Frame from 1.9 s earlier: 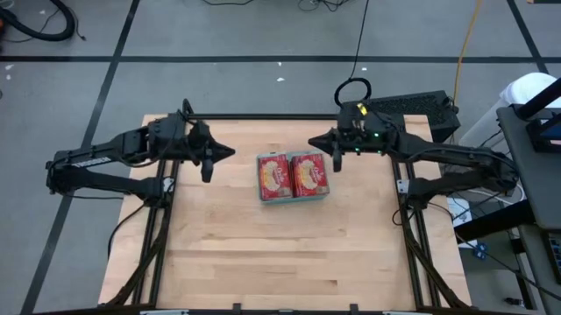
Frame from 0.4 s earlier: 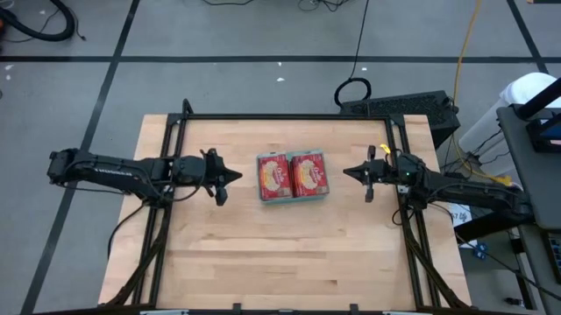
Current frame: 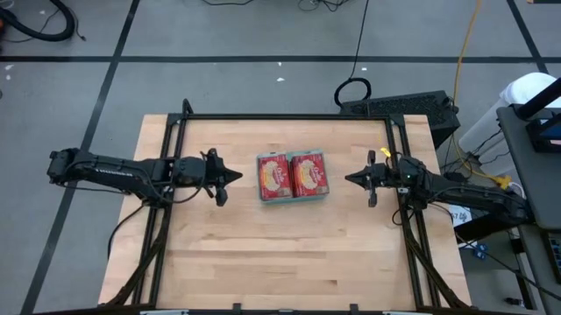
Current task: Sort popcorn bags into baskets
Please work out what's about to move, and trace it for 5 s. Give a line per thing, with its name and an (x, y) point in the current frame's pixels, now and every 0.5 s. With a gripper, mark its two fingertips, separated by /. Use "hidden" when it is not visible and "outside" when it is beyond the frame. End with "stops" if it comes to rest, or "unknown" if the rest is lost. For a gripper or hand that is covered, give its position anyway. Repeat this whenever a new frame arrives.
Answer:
robot's left gripper: (242, 175)/(242, 175) (243, 174)/(243, 174) (244, 172)/(244, 172) (244, 172)/(244, 172) (244, 172)/(244, 172) (241, 169)/(241, 169) (240, 171)/(240, 171) (234, 184)/(234, 184) (227, 188)/(227, 188) (217, 185)/(217, 185) (219, 190)/(219, 191)
robot's right gripper: (345, 177)/(345, 177) (352, 162)/(352, 162) (352, 168)/(352, 168) (350, 180)/(350, 180) (349, 183)/(349, 183) (350, 181)/(350, 181) (349, 187)/(349, 187) stops

